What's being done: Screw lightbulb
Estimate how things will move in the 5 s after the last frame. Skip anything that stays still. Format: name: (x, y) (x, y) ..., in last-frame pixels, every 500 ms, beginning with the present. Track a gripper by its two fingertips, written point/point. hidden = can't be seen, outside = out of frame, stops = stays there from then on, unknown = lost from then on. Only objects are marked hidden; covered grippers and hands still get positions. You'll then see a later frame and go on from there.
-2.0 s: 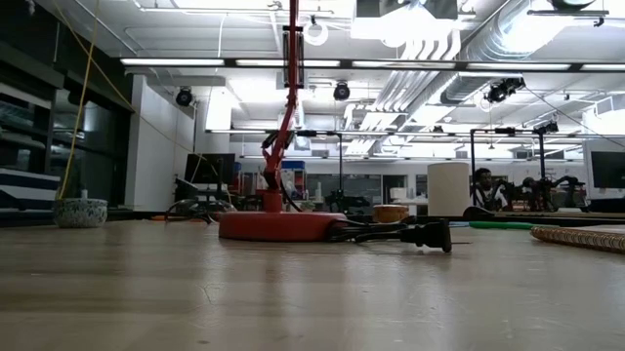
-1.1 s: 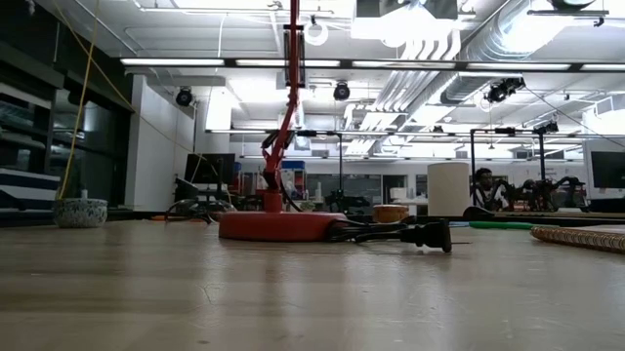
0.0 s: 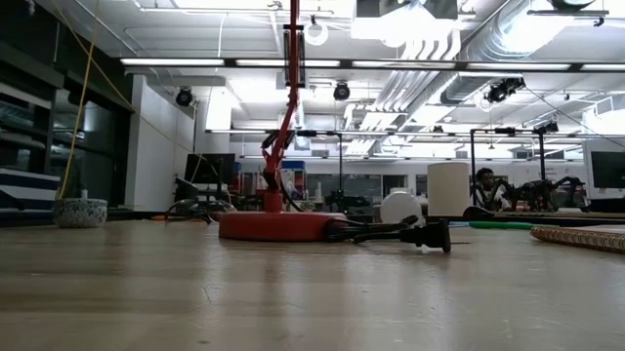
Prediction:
white lightbulb: (402, 213) (444, 213) (476, 214) (484, 213) (490, 213) (488, 213) (490, 213) (491, 213) (495, 213) (494, 213) (489, 213)
left gripper: outside outside (256, 46)/(257, 53) (261, 51)/(261, 58) (266, 57)/(266, 63) (271, 62)/(271, 68) (271, 66)/(271, 73) (271, 65)/(271, 71) (265, 63)/(264, 68) (230, 57)/(229, 63) (203, 46)/(204, 54)
right gripper: outside outside (449, 146)/(495, 169) (449, 167)/(485, 187) (455, 191)/(477, 204) (481, 220)/(475, 218) (477, 221)/(474, 219) (477, 224)/(476, 221) (481, 231)/(478, 226) (479, 232)/(478, 227) (472, 231)/(475, 227)

